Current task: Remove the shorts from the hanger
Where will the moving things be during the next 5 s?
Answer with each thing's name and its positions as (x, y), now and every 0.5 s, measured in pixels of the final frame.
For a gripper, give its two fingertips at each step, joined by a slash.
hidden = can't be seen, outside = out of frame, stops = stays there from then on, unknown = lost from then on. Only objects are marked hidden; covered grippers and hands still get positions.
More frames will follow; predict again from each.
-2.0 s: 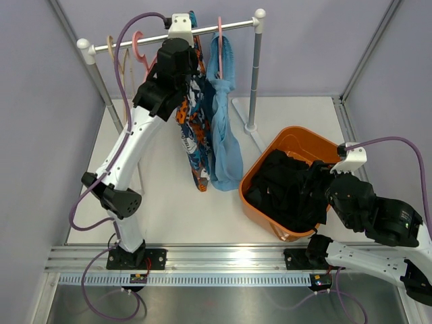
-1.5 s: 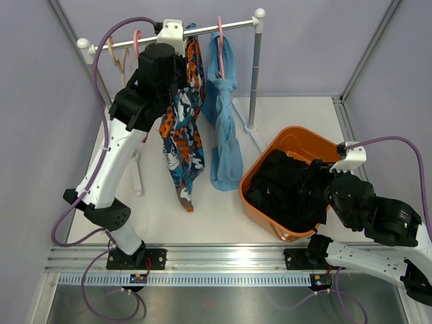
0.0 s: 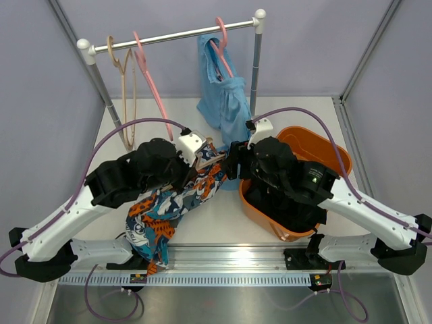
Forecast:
patterned orange and teal shorts: (172, 208) (171, 207) (172, 207) (173, 206) (173, 205) (177, 207) (179, 207) (178, 212) (202, 203) (260, 168) (296, 155)
beige hanger: (186, 179) (186, 179) (186, 180) (187, 180) (189, 177) (194, 169) (193, 158) (184, 144) (177, 140) (172, 143) (170, 147)
robot's left gripper: (197, 173)/(197, 173) (197, 175)/(197, 176) (195, 176)/(196, 176) (190, 178)/(190, 179) (184, 179)/(185, 180) (184, 170)/(185, 171) (191, 155)/(191, 155) (179, 144)/(179, 144) (180, 133)/(180, 133) (167, 140)/(168, 140) (166, 144)/(166, 144)
robot's right gripper: (222, 163)/(238, 159) (219, 165)/(233, 162) (228, 160)/(232, 160) (243, 153)/(243, 153) (254, 148)/(254, 148) (247, 157)/(247, 157) (219, 184)/(219, 184) (211, 191)/(211, 191) (222, 176)/(222, 176) (370, 80)/(370, 80) (411, 41)/(411, 41)

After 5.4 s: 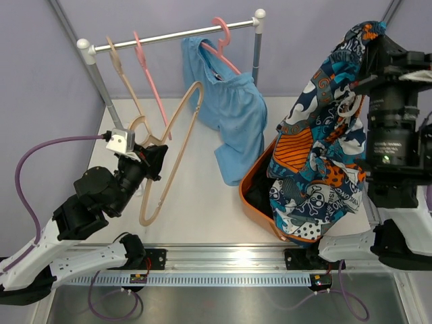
patterned orange and teal shorts: (323, 145) (307, 152) (297, 175) (291, 166) (289, 168) (289, 171) stops
beige hanger: (168, 150) (169, 151) (169, 153) (169, 155) (169, 158) (175, 152) (175, 126) (174, 95) (173, 79) (172, 78) (171, 83)
robot's left gripper: (166, 145)/(167, 146) (167, 147)/(168, 147) (168, 148)/(169, 148) (168, 150)/(168, 150) (167, 149)/(167, 149) (174, 143)/(175, 143) (180, 113)/(181, 113) (176, 73)/(176, 73) (170, 62)/(171, 62) (172, 63)/(172, 63) (170, 67)/(172, 67)
robot's right gripper: (373, 30)/(373, 30) (352, 44)/(352, 44) (312, 156)/(312, 156) (281, 175)/(281, 175) (280, 170)/(282, 172) (287, 152)/(297, 162) (288, 142)/(299, 152) (288, 138)/(300, 146) (290, 140)/(303, 148) (288, 142)/(301, 149) (287, 144)/(301, 152)

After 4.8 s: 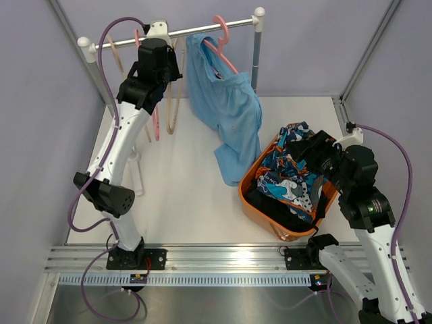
beige hanger: (173, 81) (168, 86) (165, 87) stops
light blue shorts: (228, 109) (229, 110) (229, 110) (229, 110) (229, 110) (229, 110) (227, 110) (221, 111) (215, 112) (209, 113) (202, 134)
pink hanger: (223, 63) (223, 65) (223, 65) (223, 65) (223, 65) (223, 65) (222, 65) (217, 65) (213, 64) (209, 63) (207, 86)
robot's left gripper: (172, 65)/(173, 65) (165, 65)/(170, 65) (160, 66)/(173, 64) (146, 58)/(162, 56) (208, 63)/(230, 65) (214, 55)/(238, 54) (207, 56)/(231, 53) (213, 53)/(220, 52) (213, 53)/(213, 53) (209, 51)/(209, 51) (208, 57)/(208, 57)
robot's right gripper: (287, 144)/(301, 151) (287, 145)/(300, 153) (286, 146)/(299, 154) (286, 147)/(300, 154) (288, 150)/(303, 157) (291, 153)/(307, 160) stops

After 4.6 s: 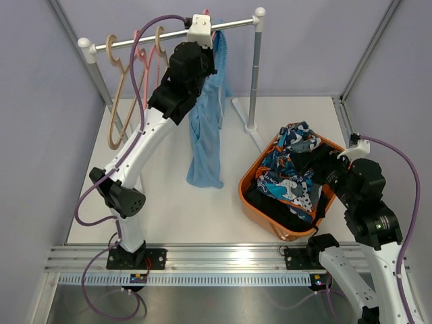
light blue shorts: (207, 113) (201, 139) (196, 164) (191, 187) (189, 188) (188, 189) (188, 185) (185, 189) (184, 192) (219, 173) (266, 146)
pink hanger: (208, 62) (207, 92) (207, 123) (206, 150) (200, 153) (193, 156) (188, 158) (186, 161) (190, 149) (186, 143) (178, 141)
robot's left gripper: (208, 50)/(208, 50) (208, 61)/(209, 61) (213, 102)/(213, 102) (215, 140)/(215, 140) (212, 142)/(212, 143) (201, 148)/(201, 148) (191, 154)/(191, 154) (188, 156)/(189, 157) (186, 146)/(187, 147) (189, 133)/(189, 133) (180, 126)/(181, 126)
robot's right gripper: (292, 154)/(309, 161) (291, 151)/(309, 158) (276, 142)/(292, 146) (240, 147)/(256, 147) (236, 138)/(244, 138) (241, 131)/(241, 131) (249, 121)/(249, 121) (239, 137)/(239, 137) (235, 150)/(235, 150) (191, 193)/(191, 193) (229, 147)/(229, 147)

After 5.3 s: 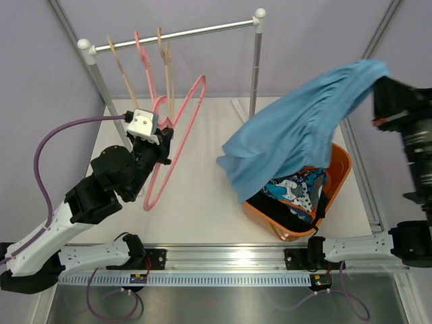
light blue shorts: (297, 128) (292, 147) (286, 166) (282, 181) stops
pink hanger: (173, 140) (177, 141) (180, 141) (185, 139) (194, 120) (204, 91) (200, 90) (198, 83) (206, 73) (204, 66) (200, 65)
robot's left gripper: (172, 129)/(172, 129) (168, 132)/(169, 132) (172, 133)/(172, 133) (187, 129)/(187, 129) (198, 103)/(199, 103) (205, 73)/(205, 73) (199, 71)/(200, 71) (195, 67)/(196, 67) (204, 51)/(204, 51) (202, 49)/(202, 49) (194, 47)/(195, 47)
robot's right gripper: (370, 74)/(370, 74) (338, 85)/(338, 85) (326, 114)/(326, 114) (284, 196)/(285, 196) (288, 179)/(303, 186) (299, 169)/(314, 175) (302, 169)/(318, 175) (299, 167)/(316, 173) (299, 167)/(318, 173) (305, 168)/(323, 174) (307, 169)/(326, 175)

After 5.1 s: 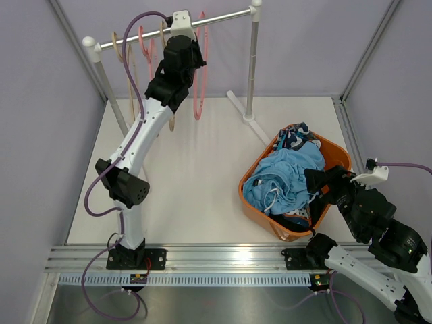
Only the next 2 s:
pink hanger: (199, 65) (198, 65) (192, 70) stops
robot's left gripper: (195, 48)/(195, 48) (194, 49)/(196, 49) (187, 49)/(197, 48) (182, 48)/(200, 47) (180, 123)/(199, 133)
robot's right gripper: (307, 169)/(326, 175) (307, 169)/(326, 176) (307, 169)/(326, 176) (306, 168)/(328, 174) (292, 162)/(315, 165)

